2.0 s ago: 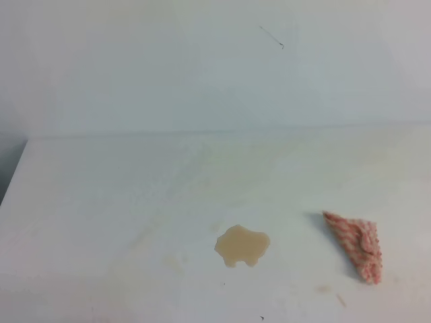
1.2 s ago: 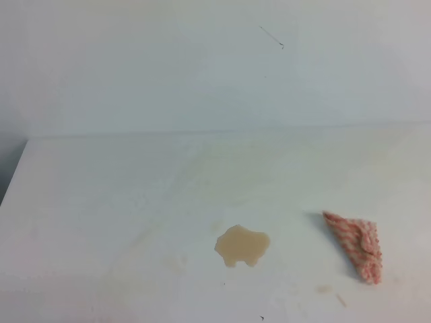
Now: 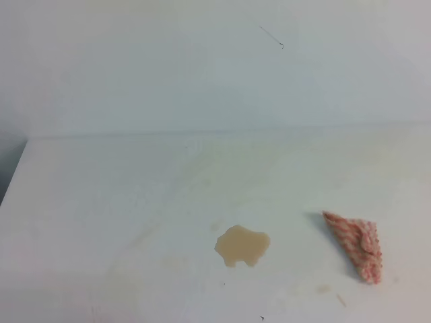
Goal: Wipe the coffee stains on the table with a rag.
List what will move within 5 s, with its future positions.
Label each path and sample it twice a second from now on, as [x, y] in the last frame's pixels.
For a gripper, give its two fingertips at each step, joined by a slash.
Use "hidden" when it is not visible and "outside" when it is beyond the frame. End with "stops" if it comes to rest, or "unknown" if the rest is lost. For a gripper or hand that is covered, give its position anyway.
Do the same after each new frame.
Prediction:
pink striped rag: [358, 243] [358, 243] [358, 243] [358, 243] [358, 243] [358, 243] [358, 243] [358, 243] [360, 244] [330, 233] [244, 244]
robot's right gripper: outside outside outside outside outside outside [401, 180]/[430, 172] [361, 223]/[401, 214] [366, 248]/[383, 245] [319, 220]/[322, 219] [228, 221]/[230, 220]

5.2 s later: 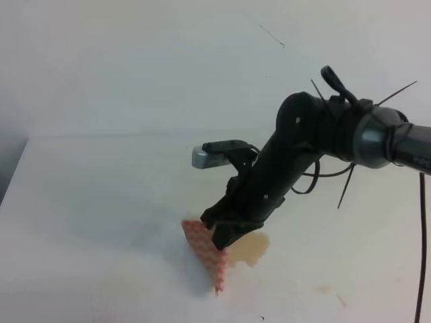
pink striped rag: [210, 248] [238, 254] [238, 254] [240, 253] [241, 253] [279, 237] [347, 241] [378, 240] [368, 242] [364, 248] [364, 250]
robot's right gripper: [223, 235]/[225, 234] [249, 248]/[255, 245] [226, 230]/[257, 211] [218, 254]/[243, 222] [235, 250]/[242, 241] [272, 228]/[274, 226] [340, 224]/[343, 222] [380, 228]/[384, 227] [364, 222]/[391, 217] [408, 162]/[416, 160] outside

